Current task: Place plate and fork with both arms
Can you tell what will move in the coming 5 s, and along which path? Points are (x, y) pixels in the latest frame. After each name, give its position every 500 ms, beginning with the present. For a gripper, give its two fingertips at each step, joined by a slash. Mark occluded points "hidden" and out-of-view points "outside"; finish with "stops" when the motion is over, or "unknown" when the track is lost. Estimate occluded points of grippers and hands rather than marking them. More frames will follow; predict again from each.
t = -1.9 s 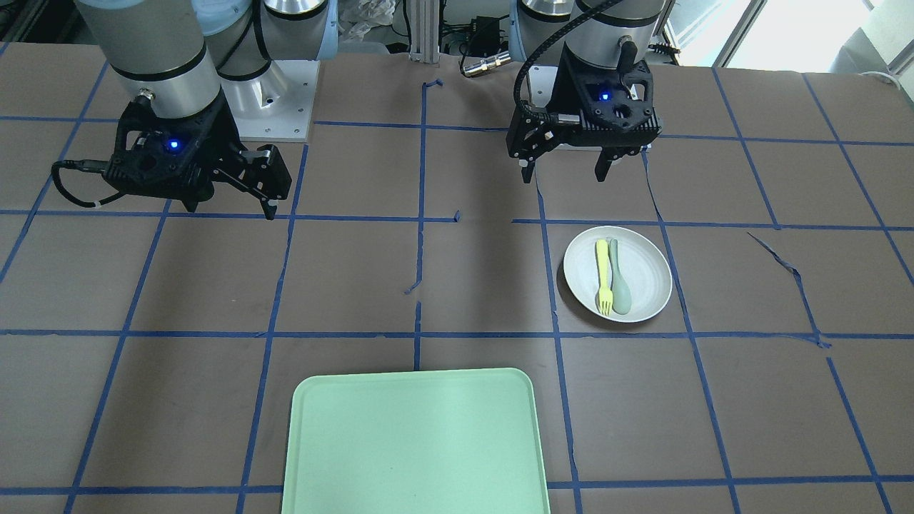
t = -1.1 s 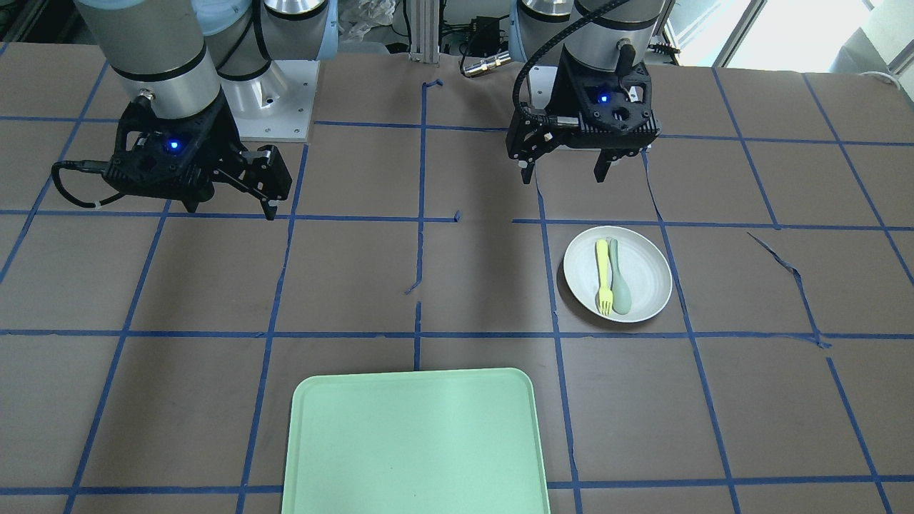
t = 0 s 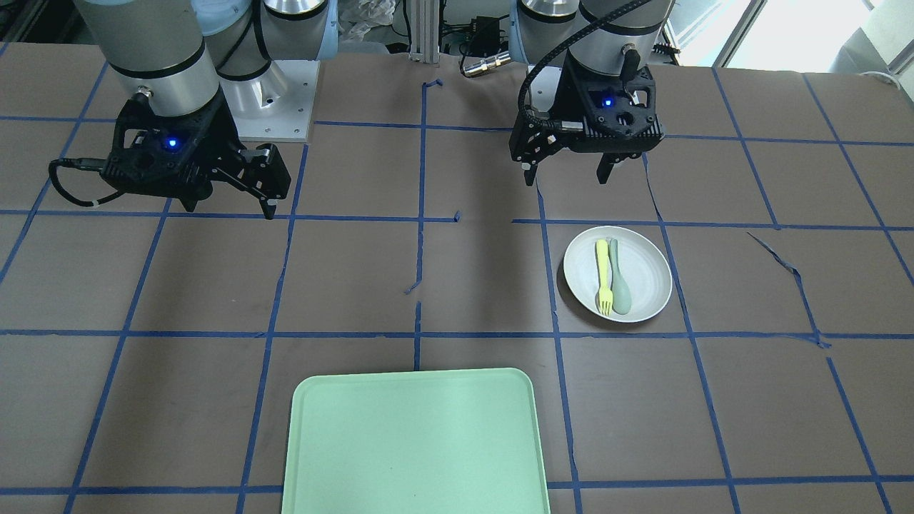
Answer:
white round plate: (617, 274) (617, 274) (617, 274) (617, 274) (617, 274) (603, 287) (559, 327) (515, 367) (451, 419) (414, 449) (412, 450)
yellow plastic fork: (603, 277) (603, 277) (603, 277) (603, 277) (603, 277) (589, 289) (545, 330) (500, 370) (438, 423) (401, 455) (400, 456)
pale green spoon: (620, 280) (620, 280) (620, 280) (620, 280) (620, 280) (606, 292) (563, 330) (520, 369) (457, 421) (420, 452) (419, 453)
robot's left gripper: (597, 180)/(531, 181) (605, 185)/(539, 188) (665, 233)/(610, 233) (678, 269)/(637, 268) (672, 274)/(648, 274) (661, 277)/(658, 277) (637, 297)/(635, 297) (580, 355)/(578, 355) (501, 429)/(499, 429) (473, 449)/(471, 449) (520, 429)/(478, 431)

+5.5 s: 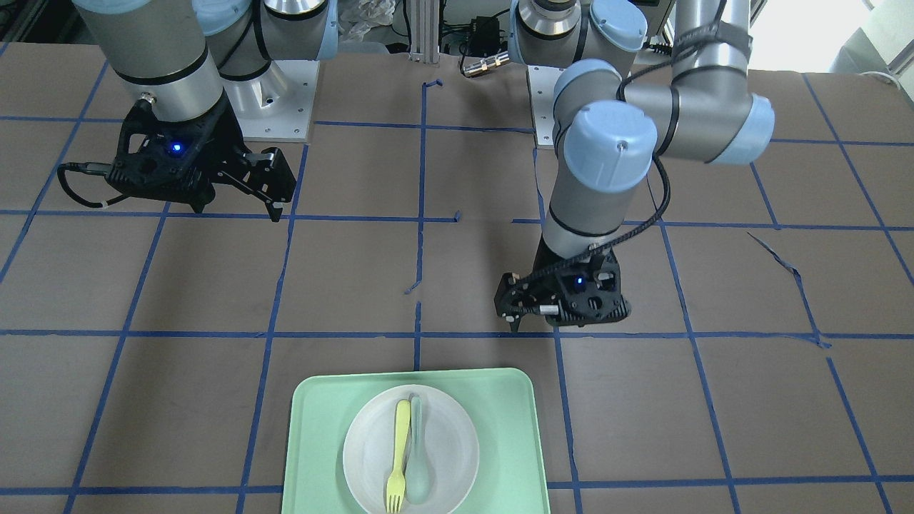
yellow plastic fork: (398, 457) (398, 457) (398, 457) (398, 457) (398, 457) (398, 457) (398, 457) (398, 457) (392, 459) (386, 461) (363, 462)
robot's left gripper: (574, 325)/(514, 330) (598, 219)/(530, 222) (595, 196)/(526, 198) stops
robot's right gripper: (276, 219)/(207, 211) (276, 219)/(207, 211) (282, 236)/(213, 229) (338, 353)/(269, 352) (389, 438)/(331, 430) (406, 429)/(365, 424) (408, 426)/(368, 421) (411, 429)/(371, 424) (407, 429)/(374, 425) (401, 429)/(380, 426) (395, 428)/(381, 427)

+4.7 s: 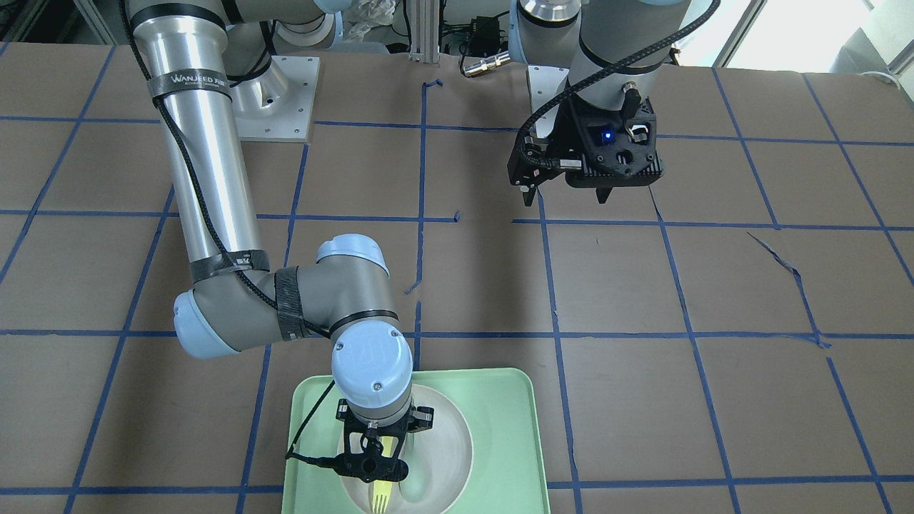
yellow plastic fork: (384, 461) (351, 463) (317, 465) (304, 464) (309, 460) stops
robot's right gripper: (397, 428)/(384, 427) (385, 430)/(371, 429) (319, 445)/(305, 445) (317, 433)/(304, 433) (328, 420)/(302, 421) (324, 363)/(262, 365) (299, 247)/(230, 247) (295, 208)/(225, 207) stops

